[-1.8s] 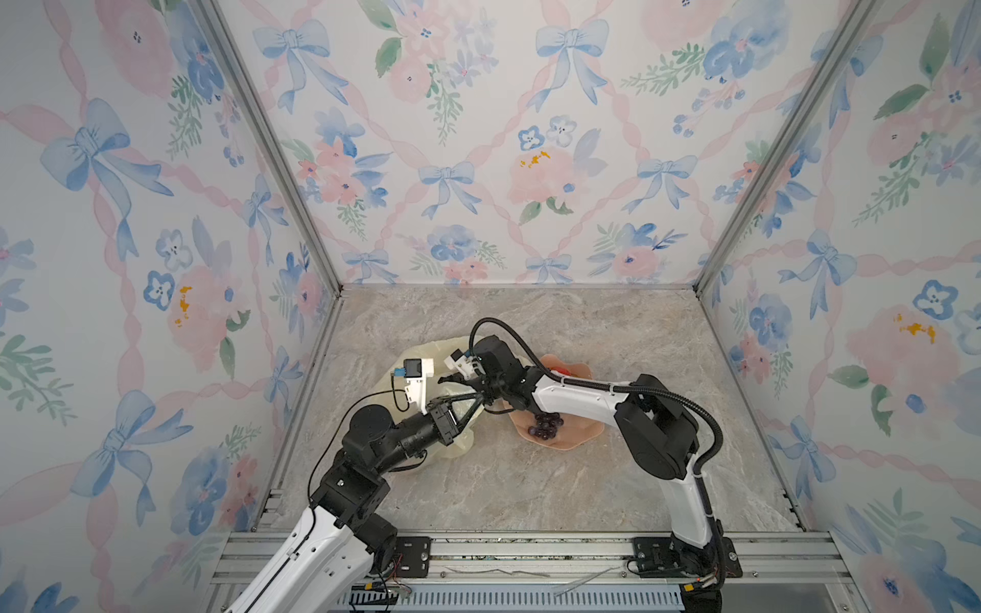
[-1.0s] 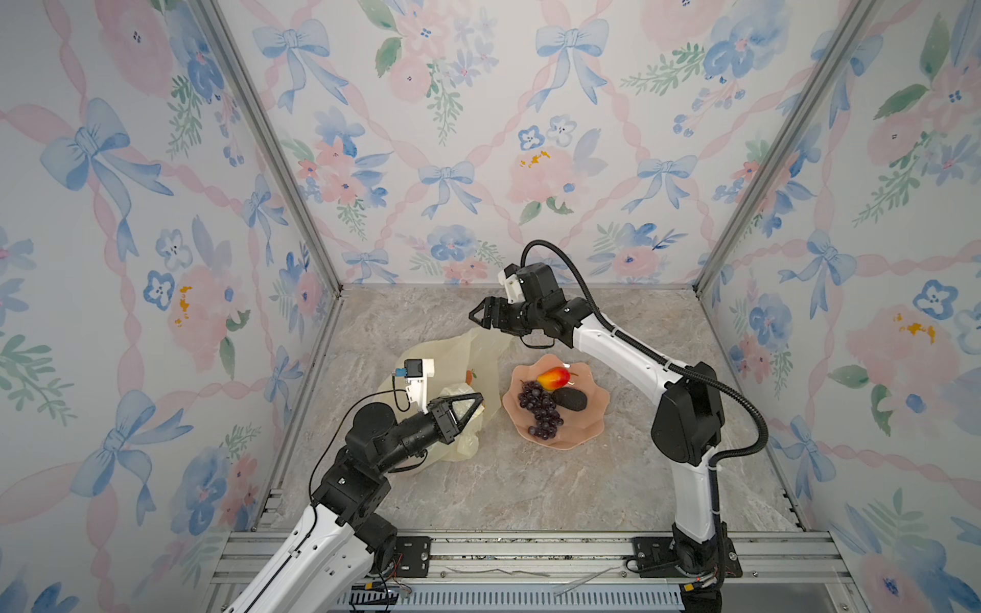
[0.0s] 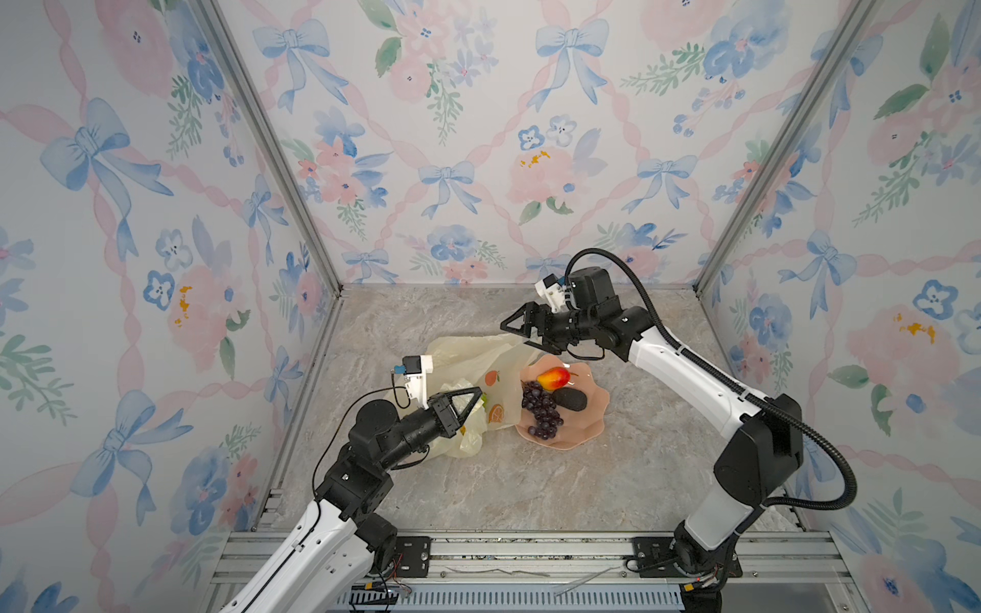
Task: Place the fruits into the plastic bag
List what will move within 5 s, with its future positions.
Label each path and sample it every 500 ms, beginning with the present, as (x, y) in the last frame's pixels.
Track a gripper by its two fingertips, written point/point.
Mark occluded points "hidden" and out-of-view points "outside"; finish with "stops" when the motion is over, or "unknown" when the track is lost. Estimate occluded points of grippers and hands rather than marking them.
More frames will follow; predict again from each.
dark avocado: (569, 398) (569, 398) (569, 398) (569, 398) (569, 398) (569, 398) (569, 398) (569, 398) (569, 398) (573, 394) (587, 379)
robot's right gripper: (502, 326)/(523, 340) (490, 333)/(506, 352) (486, 316)/(490, 341) (562, 323)/(589, 327) (589, 400)/(629, 394) (564, 410)/(602, 395) (559, 416)/(587, 394) (565, 409)/(586, 390) (565, 409)/(582, 393) (567, 403)/(582, 391) (582, 390)/(600, 382)

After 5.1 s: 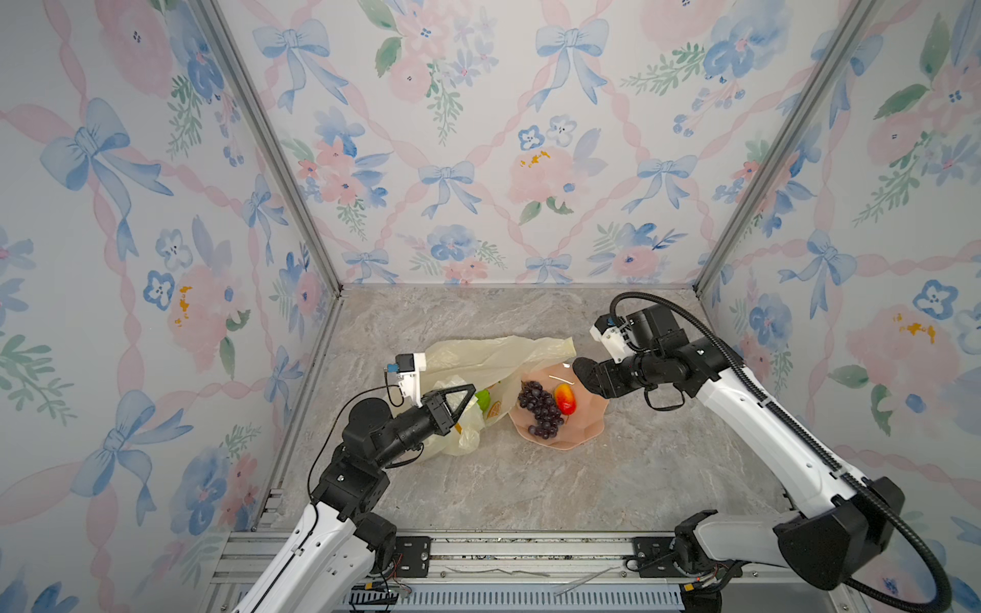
pale yellow plastic bag: (466, 386) (466, 386) (465, 386) (461, 387) (454, 390) (446, 393) (441, 392) (440, 391) (441, 391) (447, 391) (451, 387)
dark avocado: (590, 375) (589, 364) (557, 378) (514, 402) (482, 401) (469, 389) hidden hidden hidden hidden hidden
robot's right gripper: (586, 383)/(603, 377) (592, 366)/(603, 364) (550, 384)/(560, 387) (511, 413)/(523, 417) (469, 404)/(482, 411) (451, 394)/(463, 403) (444, 411)/(458, 419) (431, 402)/(451, 414) (435, 400)/(455, 411) (465, 359)/(486, 368) (465, 320)/(482, 334)

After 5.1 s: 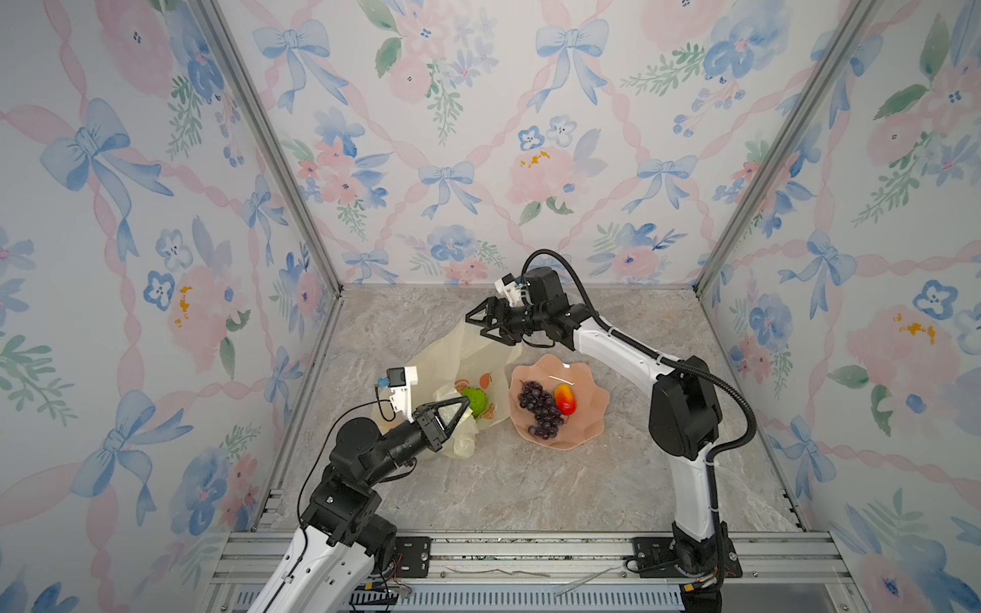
red-yellow mango: (564, 398) (564, 398) (564, 398) (564, 398) (564, 398) (564, 398) (566, 396) (568, 394) (577, 383) (598, 364) (604, 339)
robot's right gripper: (464, 318)/(480, 332) (476, 321)/(493, 335) (521, 337)/(541, 342) (591, 383)/(626, 382) (574, 398)/(602, 396) (561, 402)/(584, 401) (560, 406)/(582, 405) (559, 401)/(581, 399) (564, 389)/(582, 387) (594, 365)/(613, 367) (595, 336)/(609, 340)

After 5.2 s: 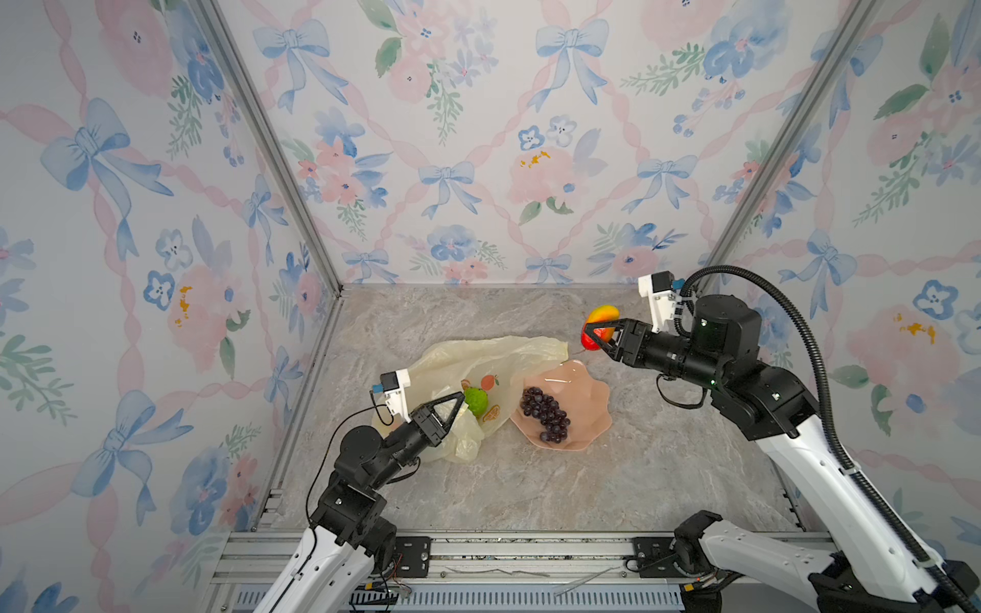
red-yellow mango: (599, 326) (534, 352) (492, 379) (472, 392) (459, 409) (451, 424) (449, 429) stops
robot's right gripper: (586, 328)/(598, 331) (511, 362)/(527, 358) (482, 385)/(498, 379) (460, 402)/(475, 397) (448, 418)/(462, 415) (430, 430)/(449, 429) (421, 430)/(442, 429) (409, 425)/(426, 427) (416, 431)/(434, 431) (436, 423)/(459, 419) (451, 416)/(478, 408)

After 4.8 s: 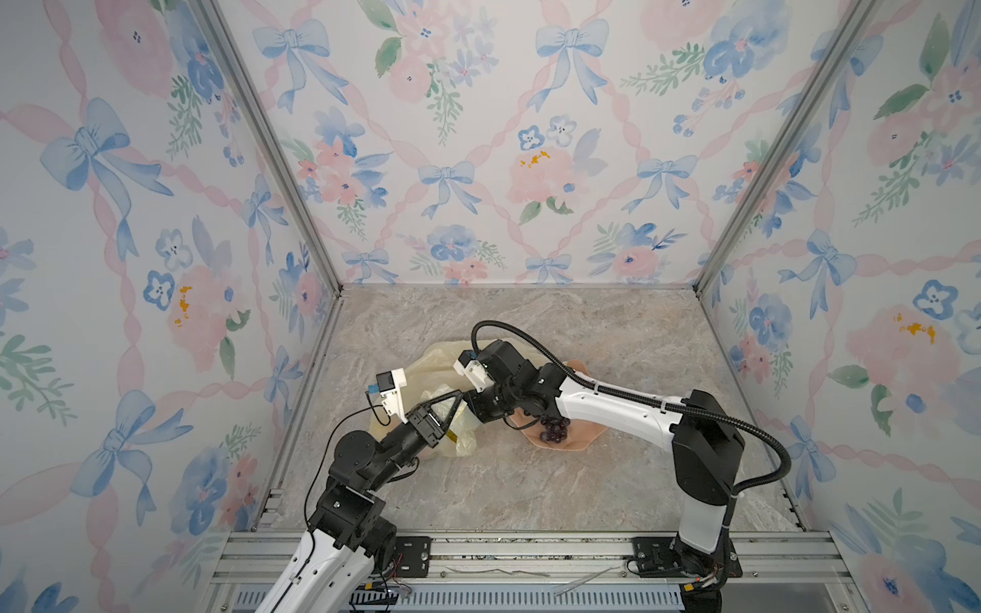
robot's right gripper: (442, 420)/(467, 413) (464, 409)/(492, 401) (486, 392)/(516, 384) (543, 381)/(581, 369) (560, 410)/(598, 401) (542, 418)/(579, 411) (537, 428)/(573, 418) (534, 430)/(569, 419) (550, 414)/(586, 408) (537, 407)/(570, 398) (534, 405)/(564, 389)

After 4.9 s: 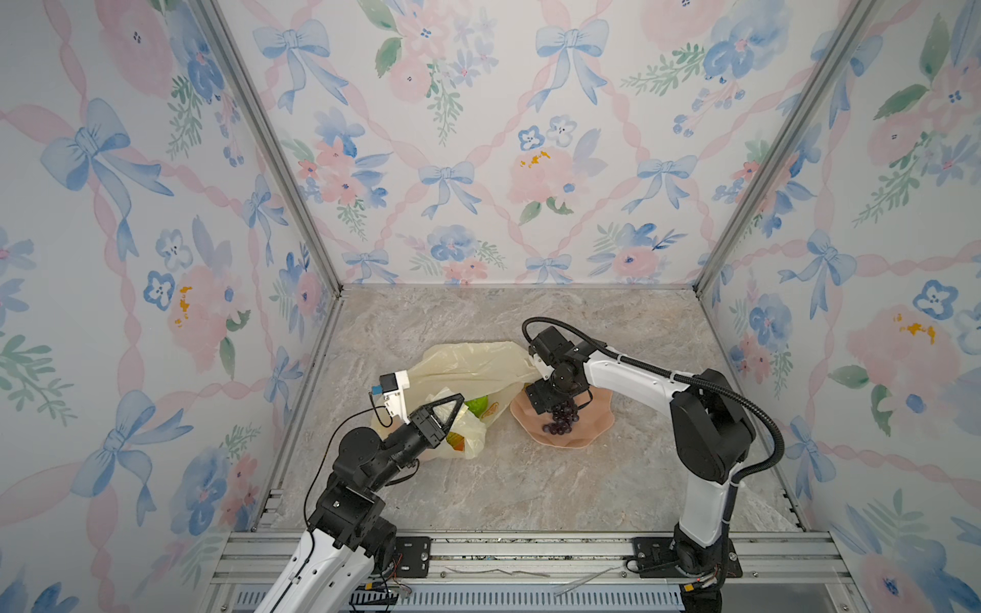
red-yellow mango: (452, 438) (452, 438) (452, 438) (451, 432) hidden (455, 415) (454, 394) (448, 393) (455, 400) (458, 397) hidden
bunch of purple grapes: (556, 409) (557, 408) (559, 405) (563, 400) (563, 397) (567, 390) (571, 388) (573, 387) (577, 361) (582, 326) (561, 324)
robot's left gripper: (461, 397)/(462, 396) (462, 396)/(463, 396) (463, 396)/(463, 396) (461, 396)/(462, 396) (460, 395)/(460, 395) (460, 385)/(461, 385) (416, 372)/(417, 371) (408, 378)/(409, 378) (428, 374)/(429, 373) (460, 358)/(461, 358) (478, 338)/(478, 338)
robot's right gripper: (534, 405)/(564, 390) (537, 402)/(566, 388) (541, 396)/(561, 390) (547, 390)/(559, 390) (549, 382)/(556, 384) (555, 376)/(563, 378) (559, 373)/(569, 375) (554, 376)/(564, 378) (561, 353)/(571, 354) (574, 303)/(585, 302) (546, 303)/(553, 303)

